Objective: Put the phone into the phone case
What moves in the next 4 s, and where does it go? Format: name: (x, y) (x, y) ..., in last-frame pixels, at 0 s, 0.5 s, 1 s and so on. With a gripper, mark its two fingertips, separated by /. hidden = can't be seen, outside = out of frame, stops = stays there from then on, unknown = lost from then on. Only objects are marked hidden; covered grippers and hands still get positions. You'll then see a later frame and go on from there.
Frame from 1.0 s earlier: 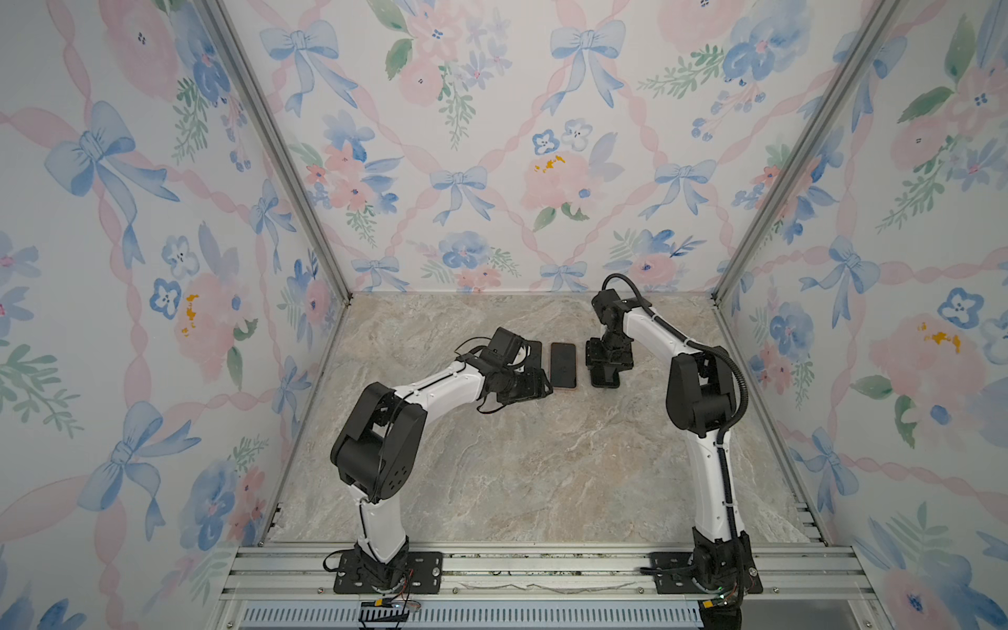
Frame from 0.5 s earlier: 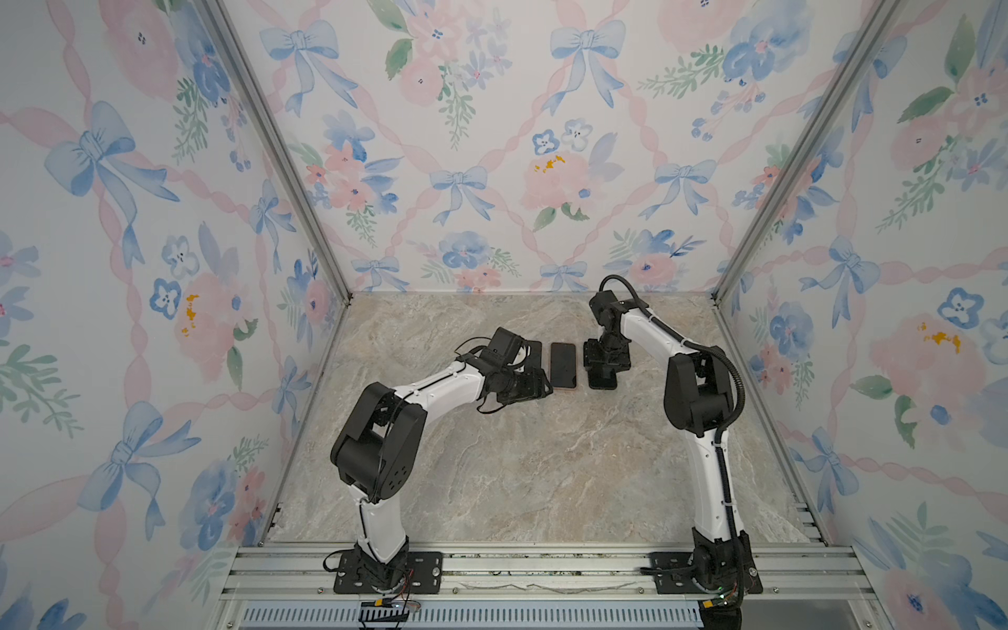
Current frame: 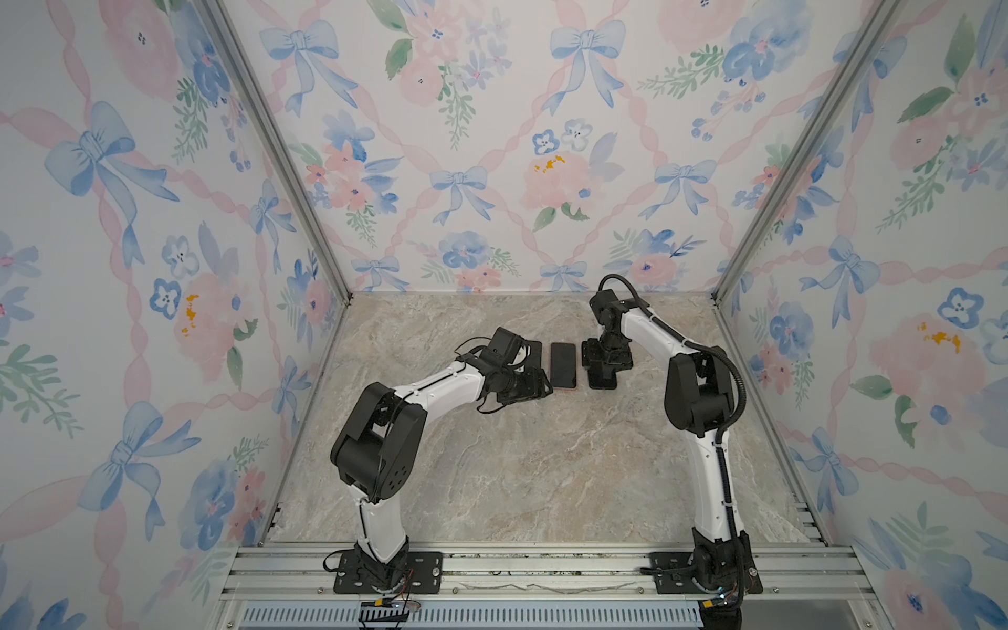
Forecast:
robot's left gripper: (528, 395)/(552, 390) (521, 401)/(545, 395) (515, 404)/(539, 398) (515, 404)/(539, 399) (515, 404)/(539, 399) (515, 404)/(539, 399) (487, 376)/(522, 376) (410, 382)/(448, 386) (397, 385)/(434, 388)
robot's right gripper: (586, 367)/(614, 369) (566, 388)/(589, 387) (549, 396)/(570, 395) (550, 392)/(570, 392) (550, 391)/(570, 391) (552, 390)/(572, 390) (593, 374)/(629, 370) (643, 393)/(685, 392) (648, 377)/(685, 378)

